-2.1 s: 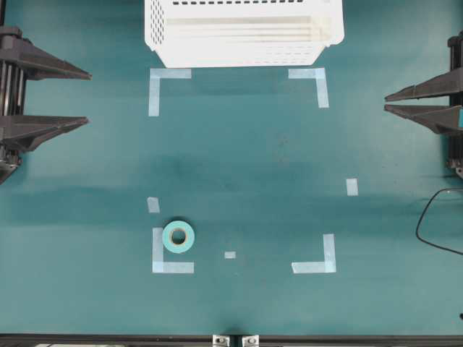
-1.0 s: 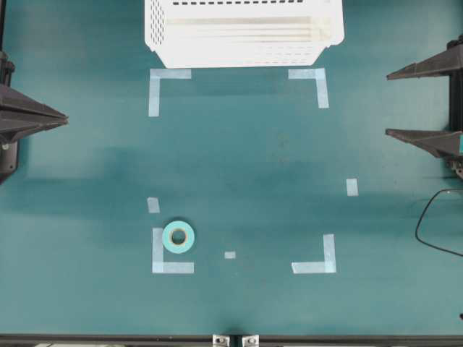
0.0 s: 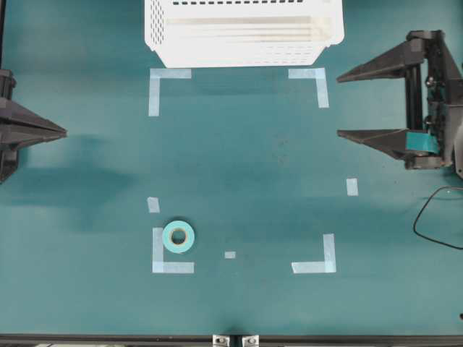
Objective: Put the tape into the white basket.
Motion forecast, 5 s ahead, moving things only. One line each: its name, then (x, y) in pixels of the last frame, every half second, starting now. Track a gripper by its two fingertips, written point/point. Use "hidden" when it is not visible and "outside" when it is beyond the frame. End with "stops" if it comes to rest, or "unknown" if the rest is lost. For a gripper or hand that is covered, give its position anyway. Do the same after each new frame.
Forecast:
right gripper: (336, 80)/(337, 133) (300, 90)/(301, 141) (273, 109)/(274, 157) (249, 128)/(252, 173) (234, 139)/(237, 181) (223, 148)/(227, 190) (214, 165)/(220, 207) (198, 188)/(205, 228) (188, 203)/(196, 241) (184, 210)/(192, 248) (182, 212)/(190, 249)

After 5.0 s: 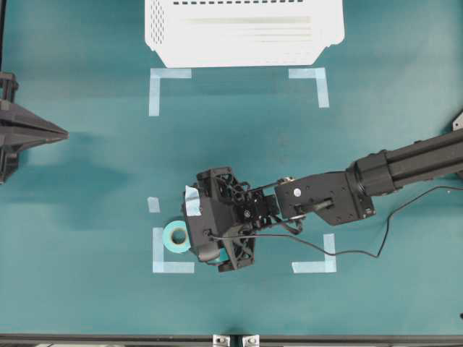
teal tape roll: (178, 236) (178, 236) (177, 236) (176, 236) (176, 236) (177, 237) (177, 235) (177, 218) (178, 202) (180, 170) (206, 104)
right gripper: (182, 213)/(190, 249) (178, 214)/(186, 251) (173, 217)/(181, 253) (170, 219)/(178, 254) (171, 220)/(178, 253) (172, 221)/(180, 253) (173, 218)/(182, 251) (174, 200)/(182, 236) (174, 183)/(182, 221) (178, 150)/(185, 191) (205, 92)/(204, 123)

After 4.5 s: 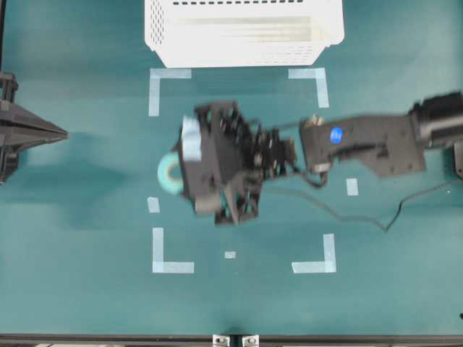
teal tape roll: (179, 173) (205, 107) (230, 41) (246, 10) (248, 32) (249, 38) stops
right gripper: (176, 152)/(184, 194) (204, 94)/(204, 126) (231, 36)/(224, 58) (249, 0)/(236, 17) (252, 0)/(237, 18) (252, 0)/(237, 16) (257, 21)/(247, 60) (265, 85)/(263, 131) (279, 103)/(279, 148) (325, 91)/(325, 141) (394, 81)/(396, 134)

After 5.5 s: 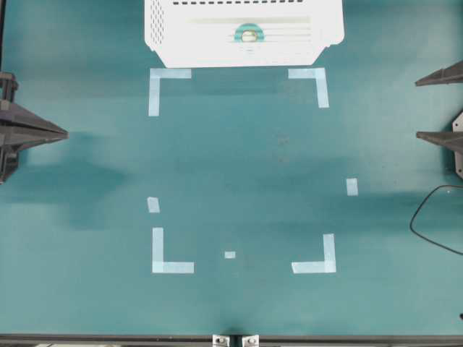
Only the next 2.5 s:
right gripper: (415, 84)/(416, 134) (412, 95)/(412, 142) (401, 108)/(402, 151) (397, 116)/(398, 156) stops

